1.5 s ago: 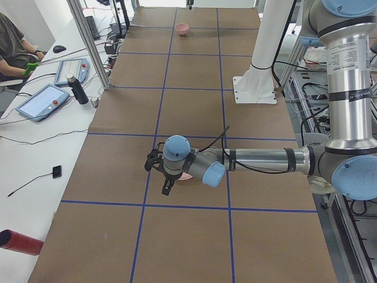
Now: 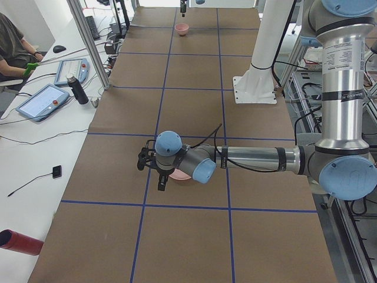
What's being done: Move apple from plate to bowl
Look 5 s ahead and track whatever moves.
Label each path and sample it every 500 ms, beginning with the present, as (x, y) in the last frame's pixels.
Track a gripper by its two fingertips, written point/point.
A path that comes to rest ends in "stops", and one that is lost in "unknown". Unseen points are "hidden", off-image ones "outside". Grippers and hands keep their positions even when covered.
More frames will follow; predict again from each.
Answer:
pink bowl: (182, 29) (182, 29) (182, 29) (181, 29) (180, 28) (179, 32) (177, 50) (174, 68) (174, 74) (175, 79) (175, 82)
robot's left gripper: (162, 186)/(167, 168) (162, 187)/(166, 168) (162, 188)/(166, 169) (162, 188)/(166, 169) (162, 187)/(166, 168) (162, 186)/(166, 167) (162, 186)/(165, 167) (160, 183)/(164, 165) (164, 163)/(166, 147) (172, 155)/(173, 140) (177, 159)/(178, 144)
robot's right gripper: (182, 18)/(180, 14) (182, 25)/(180, 21) (183, 28)/(181, 24) (183, 30)/(181, 26) (182, 29)/(182, 29) (176, 29)/(176, 28) (171, 45)/(171, 45) (173, 67)/(173, 67) (173, 75)/(173, 75) (174, 78)/(174, 77) (173, 80)/(173, 79)

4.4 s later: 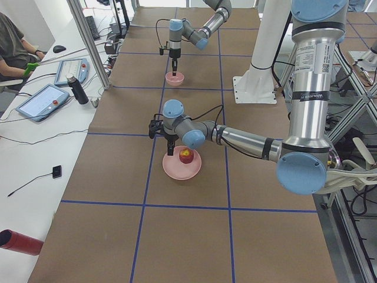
red apple: (186, 156) (186, 156) (186, 156) (186, 154) (186, 153) (187, 153) (187, 153) (187, 153) (186, 134) (185, 113) (183, 93)
robot's left gripper: (170, 154)/(172, 139) (176, 158)/(177, 143) (181, 159)/(181, 144) (186, 159)/(186, 144) (188, 160)/(188, 146) (189, 158)/(188, 143) (188, 158)/(187, 144) (186, 161)/(186, 147) (186, 158)/(186, 146) (182, 132)/(181, 121) (184, 98)/(183, 89)
robot's right gripper: (173, 77)/(173, 76) (174, 80)/(174, 79) (172, 81)/(171, 78) (173, 80)/(172, 74) (174, 78)/(173, 73) (175, 73)/(174, 68) (175, 73)/(175, 68) (176, 58)/(175, 53) (177, 42)/(177, 37) (181, 31)/(180, 25) (183, 22)/(182, 16)

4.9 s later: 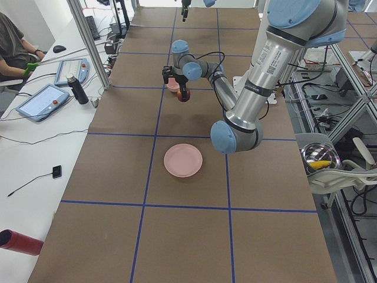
red apple: (184, 95) (181, 84) (179, 80) (177, 81) stops
robot's left gripper: (184, 101)/(182, 92) (182, 86)/(181, 78) (180, 84)/(178, 76) (177, 86)/(176, 77) (176, 87)/(175, 79) (175, 87)/(174, 79) (176, 85)/(174, 76) (178, 86)/(177, 76) (182, 113)/(185, 102) (177, 151)/(184, 136) (172, 167)/(178, 150)

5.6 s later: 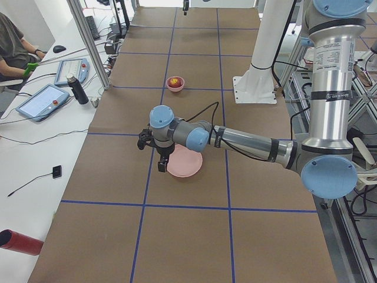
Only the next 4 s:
robot's left gripper: (165, 170)/(170, 154) (162, 170)/(168, 153) (161, 173)/(168, 156) (161, 173)/(167, 156) (158, 177)/(164, 160) (157, 184)/(162, 166) (159, 185)/(163, 166) (159, 184)/(163, 165) (163, 185)/(167, 166)

